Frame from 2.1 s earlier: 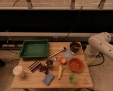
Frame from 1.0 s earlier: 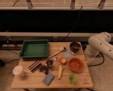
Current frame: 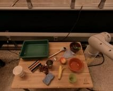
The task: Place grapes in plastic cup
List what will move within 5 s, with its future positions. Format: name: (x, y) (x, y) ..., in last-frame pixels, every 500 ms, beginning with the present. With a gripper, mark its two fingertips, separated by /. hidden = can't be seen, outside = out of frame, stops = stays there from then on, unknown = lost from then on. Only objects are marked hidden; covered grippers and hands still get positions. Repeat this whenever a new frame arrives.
robot's right gripper: (86, 64)/(83, 54) (86, 64)/(83, 54) (82, 64)/(80, 54) (68, 61)/(66, 51) (56, 60)/(55, 50) (49, 61)/(48, 52) (46, 66)/(45, 57) (43, 69)/(41, 60) (42, 70)/(41, 61) (43, 71)/(41, 62) (43, 71)/(41, 63)

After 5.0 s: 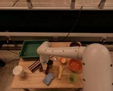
bunch of dark red grapes: (44, 69) (44, 69) (44, 68) (45, 68) (45, 65) (45, 62) (53, 62) (64, 65) (68, 71) (72, 73) (75, 75)
robot's right gripper: (43, 71)/(41, 63) (44, 71)/(42, 64) (43, 68)/(43, 66) (44, 66)/(44, 66) (43, 63)/(43, 63) (43, 60)/(43, 59) (53, 59)/(53, 58) (64, 63)/(64, 62) (68, 71)/(68, 70) (72, 74)/(71, 68) (77, 79)/(73, 65)

